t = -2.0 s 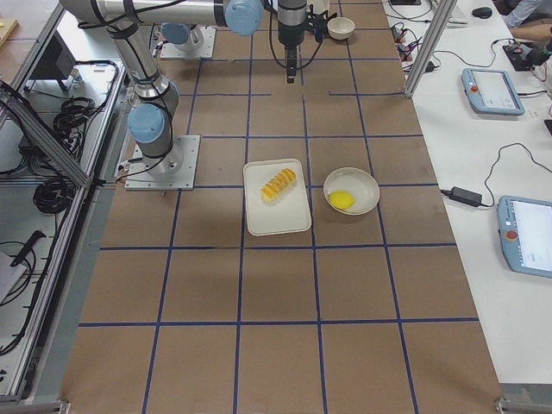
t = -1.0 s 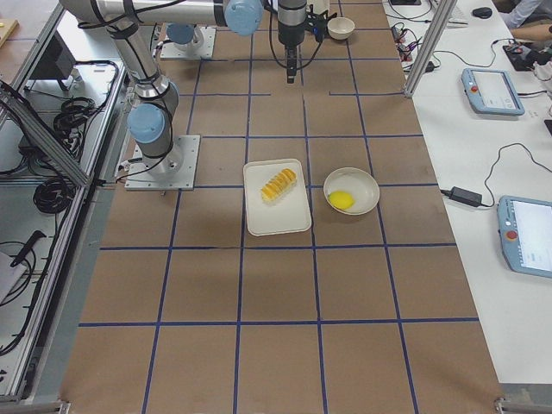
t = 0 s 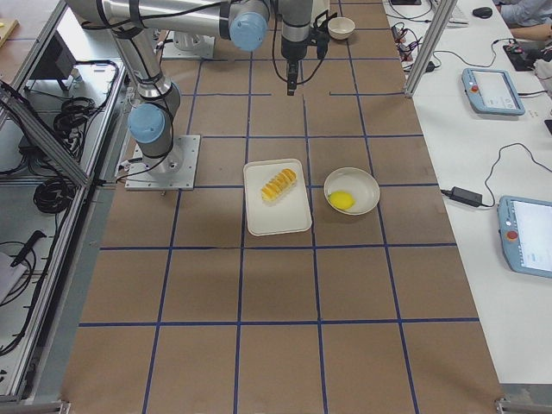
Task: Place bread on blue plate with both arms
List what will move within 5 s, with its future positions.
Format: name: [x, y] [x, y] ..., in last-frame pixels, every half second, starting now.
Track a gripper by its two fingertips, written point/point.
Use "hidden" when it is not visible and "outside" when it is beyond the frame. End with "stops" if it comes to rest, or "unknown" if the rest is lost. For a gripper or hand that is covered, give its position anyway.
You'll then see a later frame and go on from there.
yellow striped bread: [279, 185] [279, 185] [279, 185] [279, 185] [279, 185] [279, 185] [279, 185] [283, 180] [288, 176] [297, 146] [305, 114]
robot's left gripper: outside outside outside outside outside outside outside outside outside outside [307, 9]/[307, 9]
robot's right gripper: [291, 76]/[290, 94] [283, 123]/[290, 140] [274, 144]/[287, 159] [273, 159]/[288, 175] [275, 167]/[289, 183] [272, 171]/[287, 187] [271, 174]/[285, 189] [275, 181]/[279, 186] [285, 177]/[288, 180] [305, 150]/[306, 152] [305, 110]/[306, 113]

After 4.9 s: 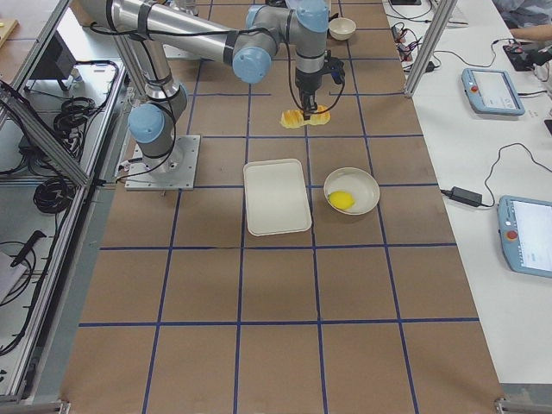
yellow striped bread: [305, 117] [304, 106] [303, 95] [303, 86] [306, 89] [308, 93] [306, 93] [303, 91] [303, 96] [304, 101] [304, 101]
robot's left gripper: outside [310, 37]/[310, 37] [308, 64]/[309, 64] [307, 58]/[312, 64] [309, 26]/[311, 35] outside outside outside stops
robot's right gripper: [306, 118]/[307, 120] [303, 98]/[303, 100] [300, 89]/[301, 90] [305, 85]/[305, 86] [310, 84]/[311, 85] [309, 93]/[309, 95] [304, 94]/[304, 95] [302, 89]/[303, 94] [301, 83]/[305, 97] [313, 76]/[317, 92] [334, 74]/[339, 90]

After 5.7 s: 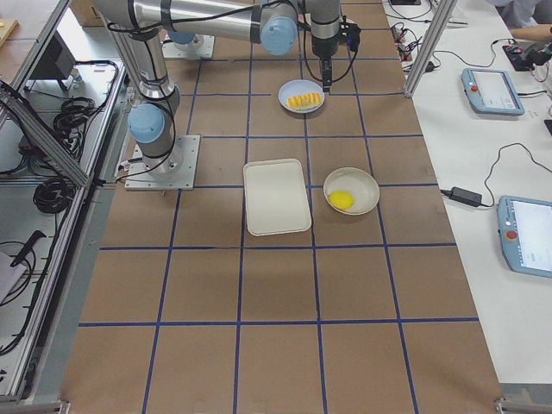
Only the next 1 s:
robot's right gripper: [324, 72]/[326, 91] [300, 67]/[301, 86] [290, 68]/[291, 85]

